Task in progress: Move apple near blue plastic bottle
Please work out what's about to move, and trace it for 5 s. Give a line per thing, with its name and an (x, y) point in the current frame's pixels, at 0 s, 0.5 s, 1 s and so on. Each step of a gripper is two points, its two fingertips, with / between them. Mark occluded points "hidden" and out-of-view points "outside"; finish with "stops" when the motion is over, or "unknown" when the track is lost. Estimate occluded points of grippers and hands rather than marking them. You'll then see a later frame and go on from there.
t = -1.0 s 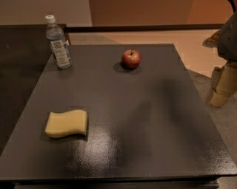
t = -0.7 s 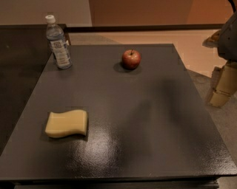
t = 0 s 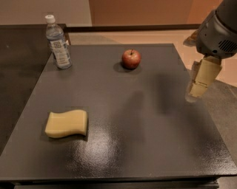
red apple: (131, 59) (131, 59) (131, 59) (131, 59) (131, 59) (131, 59) (130, 58) (127, 56) (124, 54) (112, 54) (99, 54)
robot gripper: (190, 100)/(184, 44) (173, 92)/(172, 43) (156, 84)/(159, 42) (142, 78)/(149, 43) (135, 77)/(143, 45) (128, 75)/(136, 48) (125, 72)/(132, 49) (123, 68)/(128, 50) (122, 63)/(124, 51) (109, 63)/(112, 51) (97, 63)/(100, 51)

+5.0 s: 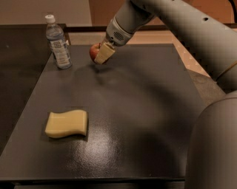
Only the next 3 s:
red apple: (99, 54) (91, 56) (84, 58) (81, 60) (79, 62) (77, 64) (76, 67)
robot gripper: (97, 63)/(100, 51) (88, 65)/(91, 53) (82, 68)/(85, 55) (79, 70)/(81, 57) (76, 72)/(79, 59) (75, 74)/(77, 61) (74, 76)/(76, 64)

